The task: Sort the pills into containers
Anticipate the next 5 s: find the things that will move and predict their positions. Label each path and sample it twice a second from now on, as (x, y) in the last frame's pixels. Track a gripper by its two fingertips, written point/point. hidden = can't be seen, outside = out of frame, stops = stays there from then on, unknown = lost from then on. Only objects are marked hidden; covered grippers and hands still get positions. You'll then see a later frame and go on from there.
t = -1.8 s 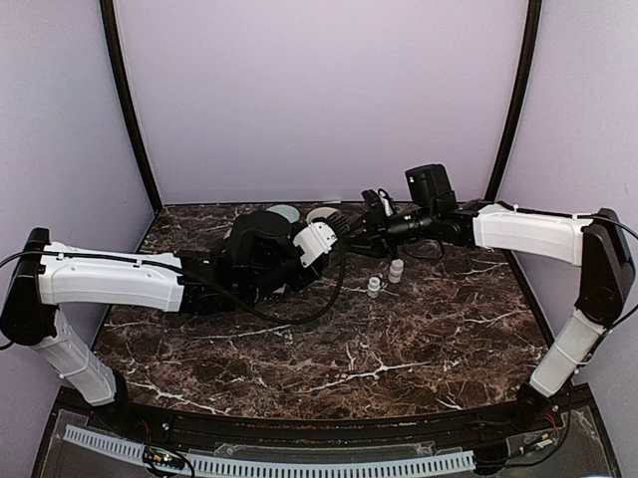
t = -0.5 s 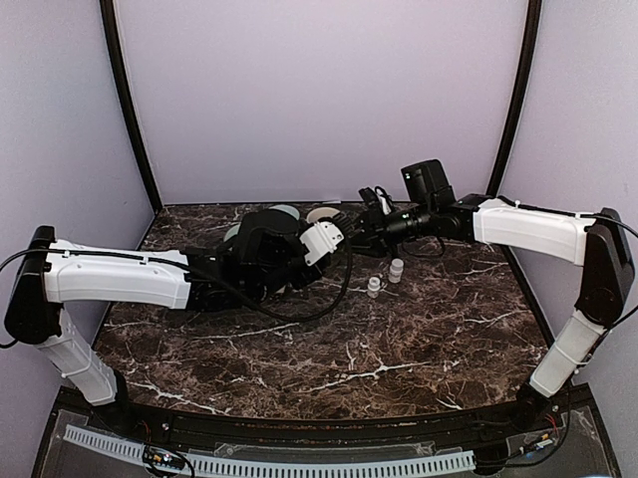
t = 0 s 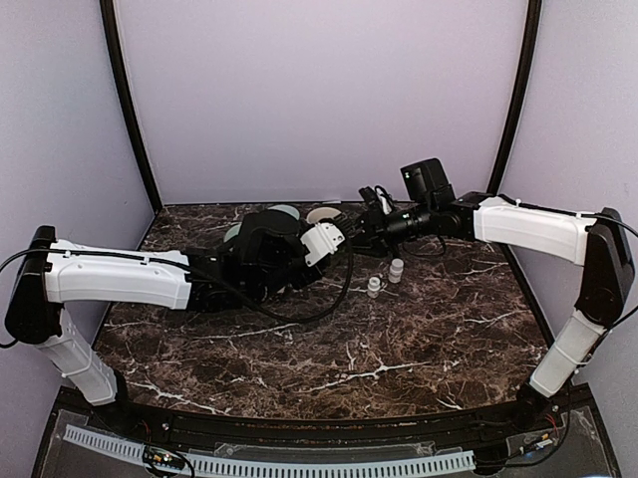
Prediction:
green pill organizer: hidden (334, 253) (333, 256) (330, 259) (324, 262) (323, 269) (322, 276) (323, 285) (325, 294) (327, 301) (326, 307)
robot's left gripper: (312, 227)/(326, 247) (311, 217)/(325, 236) (309, 218)/(323, 237) (310, 215)/(324, 234) (315, 225)/(327, 243) (318, 235)/(328, 251) (299, 227)/(314, 244) (264, 220)/(285, 233) (247, 145)/(270, 144) (234, 123)/(255, 114) (226, 136)/(244, 125)
robot's right gripper: (337, 243)/(342, 248) (338, 247)/(343, 252) (334, 253)/(338, 258) (331, 254)/(335, 258) (331, 257)/(335, 260) (331, 264)/(336, 267) (331, 270)/(336, 273) (338, 300)/(342, 304) (337, 304)/(340, 309) (335, 306)/(337, 311) (333, 312)/(336, 317)

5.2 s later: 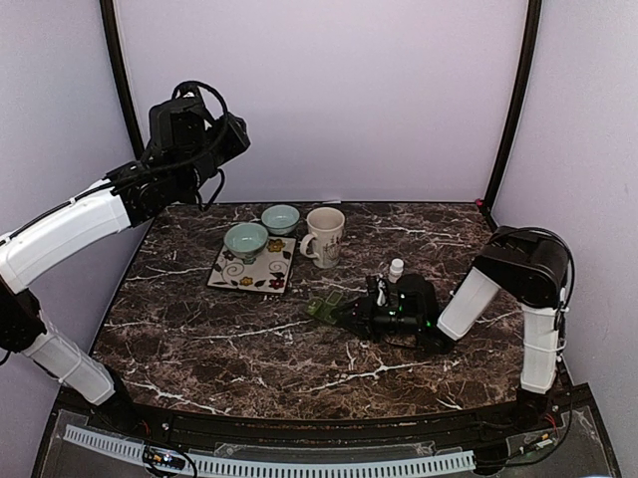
robot's left gripper: (225, 134)/(243, 122) (216, 135)/(234, 122) (217, 130)/(234, 118) (220, 130)/(237, 118) (219, 129)/(235, 116) (226, 150)/(240, 141) (236, 214)/(253, 211) (236, 230)/(253, 229) (239, 233)/(257, 232) (244, 235)/(261, 236) (245, 235)/(263, 236)
robot's right gripper: (333, 313)/(336, 320) (334, 316)/(339, 327) (335, 311)/(343, 327) (344, 315)/(354, 330) (359, 323)/(371, 337) (374, 323)/(390, 335) (384, 259)/(403, 264) (373, 253)/(391, 249) (371, 261)/(388, 255) (368, 271)/(383, 265) (368, 269)/(382, 264)

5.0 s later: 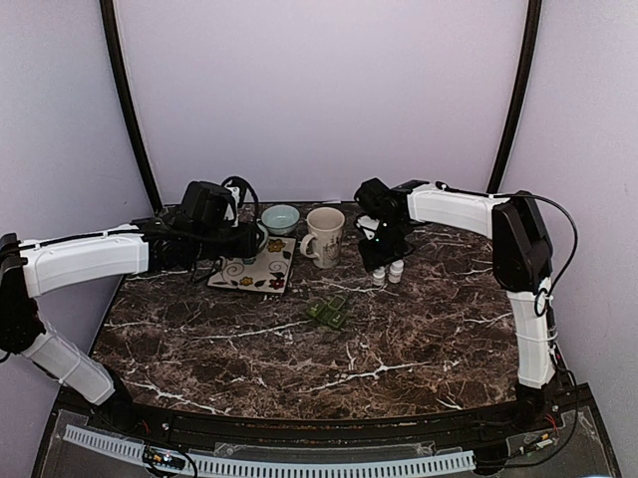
small white pill bottle: (379, 275) (379, 275) (379, 275) (379, 275) (379, 275) (379, 275) (379, 275) (379, 275) (363, 242) (337, 222) (319, 216)
robot's left gripper: (245, 235)/(263, 236) (248, 234)/(266, 236) (249, 234)/(267, 235) (250, 234)/(267, 235) (250, 234)/(267, 235) (250, 234)/(268, 235) (250, 234)/(268, 235) (250, 234)/(268, 235) (256, 236)/(278, 238) (275, 230)/(303, 234) (286, 219)/(300, 217)
robot's right gripper: (368, 269)/(382, 264) (372, 270)/(385, 265) (374, 274)/(386, 269) (376, 274)/(385, 271) (376, 274)/(386, 270) (376, 274)/(386, 270) (376, 274)/(386, 270) (377, 273)/(385, 270) (366, 243)/(373, 242) (341, 215)/(347, 217) (329, 212)/(332, 215)

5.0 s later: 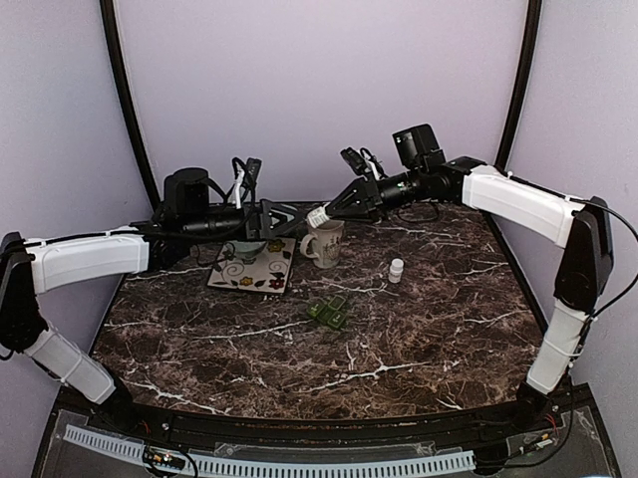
small white pill bottle: (319, 216) (313, 208) (303, 215) stops
robot's left gripper: (286, 219)/(300, 216) (295, 223)/(302, 214) (298, 219)/(301, 211) (297, 217)/(298, 211) (297, 214)/(298, 210) (297, 219)/(297, 215) (300, 224)/(298, 219) (301, 227)/(297, 220) (299, 226)/(294, 218) stops
robot's right gripper: (328, 212)/(331, 215) (321, 204)/(323, 209) (311, 211)/(313, 215) (309, 209)/(311, 214) (307, 205)/(309, 210) (308, 211)/(310, 215) (313, 219)/(315, 219) (312, 225)/(314, 220) (311, 226)/(317, 215) (317, 226)/(340, 200) (339, 173)/(364, 166)

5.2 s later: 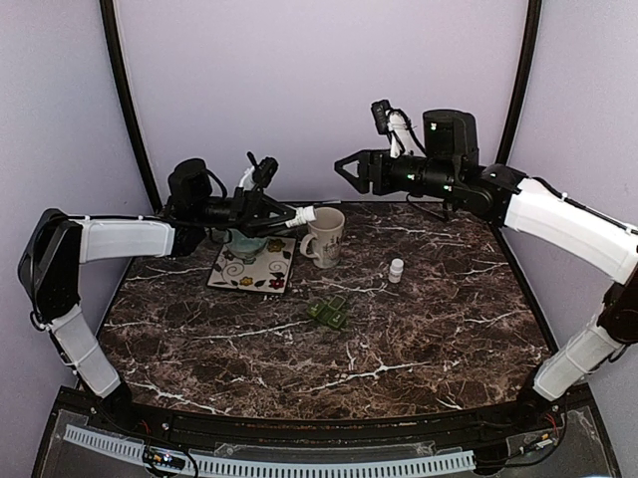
small white pill bottle: (301, 216) (293, 195) (297, 202) (302, 206) (305, 207) (306, 206) (306, 205) (307, 198) (308, 190) stops
robot's left gripper: (297, 221)/(293, 216) (286, 198)/(287, 198) (291, 205)/(293, 208) (295, 207)/(297, 210) (297, 209)/(299, 212) (299, 208)/(301, 211) (302, 206)/(302, 206) (308, 200)/(305, 195) (306, 197)/(300, 191) (307, 198)/(301, 193) (305, 188)/(302, 186)
robot's right gripper: (337, 166)/(359, 163) (334, 185)/(342, 196) (327, 193)/(334, 208) (316, 195)/(323, 212) (311, 199)/(316, 212) (310, 204)/(313, 212) (312, 202)/(315, 208) (318, 196)/(321, 196) (315, 194)/(319, 189) (311, 207)/(323, 195) (330, 205)/(342, 199)

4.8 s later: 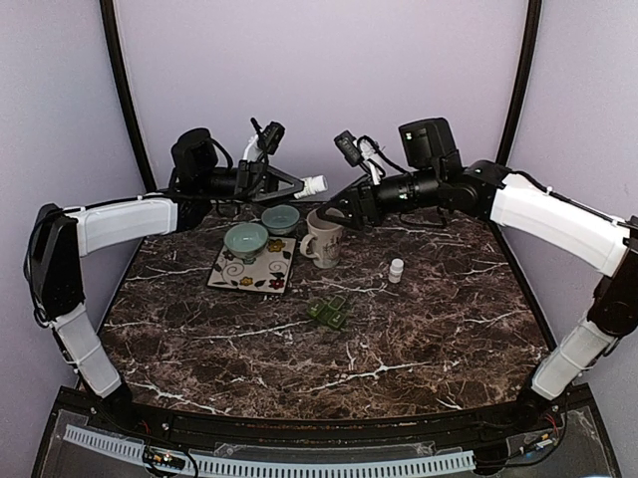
small white pill bottle: (311, 187) (314, 191) (317, 194) (320, 198) (321, 197) (322, 196) (323, 188) (322, 185) (326, 193) (325, 187) (327, 184)
robot's left gripper: (307, 192)/(302, 188) (303, 191)/(303, 191) (309, 204)/(310, 205) (312, 199)/(313, 201) (312, 199)/(313, 201) (314, 200)/(314, 200) (321, 191)/(318, 187) (320, 190)/(316, 185) (323, 196)/(319, 192) (318, 190)/(317, 190) (320, 186)/(321, 189)
robot's right gripper: (319, 213)/(332, 203) (344, 182)/(353, 191) (330, 189)/(336, 206) (327, 188)/(331, 203) (326, 191)/(328, 197) (327, 191)/(329, 195) (334, 181)/(336, 179) (331, 179)/(335, 175) (329, 182)/(338, 175) (350, 161)/(356, 171) (345, 175)/(350, 192)

